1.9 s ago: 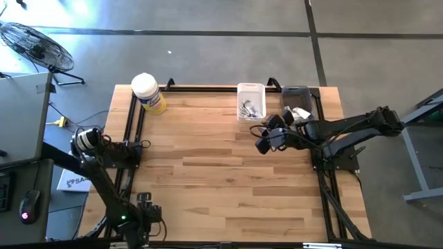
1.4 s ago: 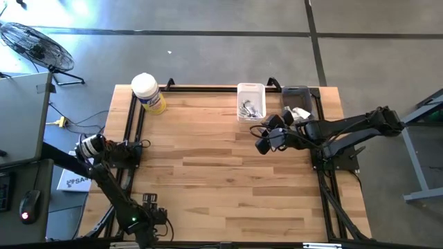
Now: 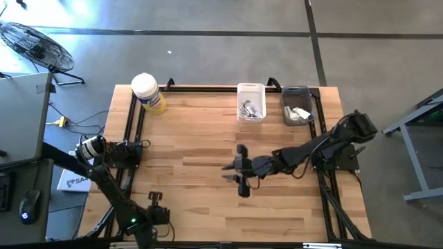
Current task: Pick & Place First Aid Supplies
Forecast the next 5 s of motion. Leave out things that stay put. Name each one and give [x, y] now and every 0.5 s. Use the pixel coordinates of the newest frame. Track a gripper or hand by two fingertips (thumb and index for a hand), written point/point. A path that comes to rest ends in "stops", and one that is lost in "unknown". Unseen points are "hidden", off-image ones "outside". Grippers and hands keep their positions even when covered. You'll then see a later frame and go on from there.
small white packet: hidden [181, 194] [206, 200] [212, 200] [213, 199] [214, 199] [215, 199] hidden hidden hidden hidden
robot's left gripper: [164, 213]/[164, 213] [183, 200]/[183, 200] [210, 204]/[210, 204] [213, 201]/[213, 202] [217, 199]/[217, 199] [217, 198]/[217, 198] [212, 198]/[212, 205] [205, 204]/[204, 213] stops
robot's right gripper: [223, 175]/[223, 169] [217, 197]/[216, 189] [214, 199]/[212, 186] [216, 204]/[213, 194] [214, 197]/[213, 190] [214, 194]/[214, 194] [214, 194]/[214, 194] [236, 161]/[236, 161] [291, 120]/[291, 120] [299, 112]/[300, 112] [298, 111]/[302, 109]

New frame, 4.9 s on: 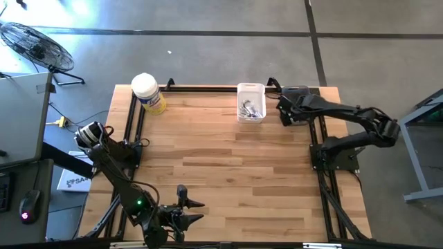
robot's left gripper: [205, 206]/[204, 216] [205, 211]/[203, 221] [207, 212]/[206, 222] [218, 188]/[218, 198] [208, 171]/[208, 180] [189, 163]/[188, 172] [183, 152]/[181, 160] [169, 146]/[166, 154] [172, 144]/[169, 152] [175, 141]/[174, 149] [174, 130]/[176, 137]
robot's right gripper: [300, 113]/[304, 111] [271, 121]/[272, 120] [254, 164]/[254, 164] [265, 167]/[265, 167] [272, 156]/[272, 156] [276, 150]/[276, 150] [274, 147]/[274, 147] [274, 149]/[274, 149] [274, 150]/[274, 150] [278, 151]/[278, 151] [279, 153]/[279, 153]

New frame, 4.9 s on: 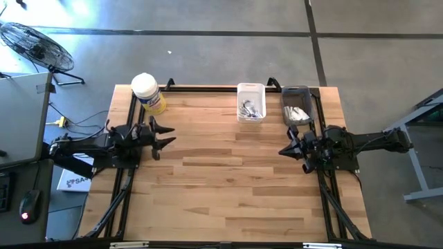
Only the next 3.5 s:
human hand: outside outside outside outside [30, 232]/[6, 229] [41, 210]/[25, 198] stops
robot's right gripper: [279, 153]/[279, 153] [277, 149]/[277, 149] [276, 146]/[276, 146] [274, 139]/[274, 139] stops

